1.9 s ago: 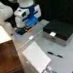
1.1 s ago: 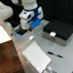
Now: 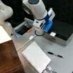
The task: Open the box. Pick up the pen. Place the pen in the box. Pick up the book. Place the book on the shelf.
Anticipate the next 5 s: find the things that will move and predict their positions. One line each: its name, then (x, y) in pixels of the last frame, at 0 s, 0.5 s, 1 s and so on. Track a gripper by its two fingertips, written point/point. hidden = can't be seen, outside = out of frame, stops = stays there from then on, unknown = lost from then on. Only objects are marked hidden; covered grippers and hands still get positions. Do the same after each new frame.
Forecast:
black box lid with grey lining: (60, 28) (60, 28) (60, 28) (60, 28) (60, 28) (60, 28) (60, 28) (60, 28) (60, 28) (60, 28) (60, 27)
gripper: (45, 31)/(51, 24) (48, 31)/(53, 23) (49, 34)/(53, 25) (51, 36)/(54, 28) (52, 37)/(55, 29) (52, 37)/(55, 29) (52, 37)/(55, 29) (52, 37)/(55, 30) (53, 34)/(54, 32) (53, 33)/(54, 33) (54, 31)/(54, 31)

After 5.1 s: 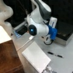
black box lid with grey lining: (60, 26) (61, 23) (62, 19) (63, 17) (64, 16) (65, 15) (66, 15) (66, 14) (66, 14) (67, 14) (67, 14)
gripper: (54, 30)/(54, 30) (56, 25)/(56, 25) (59, 16)/(59, 15) (60, 13)/(61, 12) (63, 8)/(64, 7) (65, 7)/(65, 5) (66, 7)/(67, 2) (66, 8)/outside (66, 7)/outside (66, 8)/outside (66, 9)/outside

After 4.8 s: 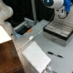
gripper: (67, 8)/outside (62, 10)/(65, 0) (55, 16)/(58, 6) (51, 21)/(54, 11) (47, 24)/(51, 14) (47, 27)/(50, 18) (51, 29)/(51, 23) (52, 32)/(48, 26) (53, 35)/(48, 29) (56, 41)/(51, 34) (58, 49)/(53, 41)

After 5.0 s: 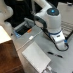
black pen: (55, 55) (55, 55) (55, 55) (55, 55) (55, 55) (55, 55) (55, 55) (55, 55) (56, 55) (55, 53) (54, 46)
gripper: (58, 49)/(53, 41) (58, 54)/(54, 46) (57, 56)/(53, 48) (57, 58)/(53, 50) (57, 59)/(53, 51) (57, 59)/(53, 51) (57, 59)/(53, 51) (56, 58)/(54, 54) (55, 56)/(55, 55) (55, 54)/(54, 53) (54, 47)/(54, 46)

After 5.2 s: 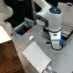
black pen: (54, 43) (54, 35) (56, 29) (57, 28) (58, 27) (59, 25) (58, 27) (58, 27) (57, 29) stops
gripper: (54, 44)/(54, 43) (54, 36)/(55, 35) (55, 30)/(55, 29) (55, 26)/(56, 25) (57, 25)/(57, 24) (58, 26)/(59, 25) (58, 27)/(59, 26) (58, 27)/(58, 27) (56, 29)/(60, 25) (55, 28)/(60, 23) (54, 27)/(58, 22)

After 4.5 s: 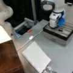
gripper: (55, 28)/(60, 23) (54, 27)/(58, 22) (50, 27)/(54, 23) (47, 29)/(52, 24) (45, 31)/(50, 26) (42, 33)/(48, 28) (41, 34)/(47, 30) (39, 36)/(44, 34) (38, 39)/(43, 37) (37, 42)/(41, 42) (37, 42)/(38, 44)

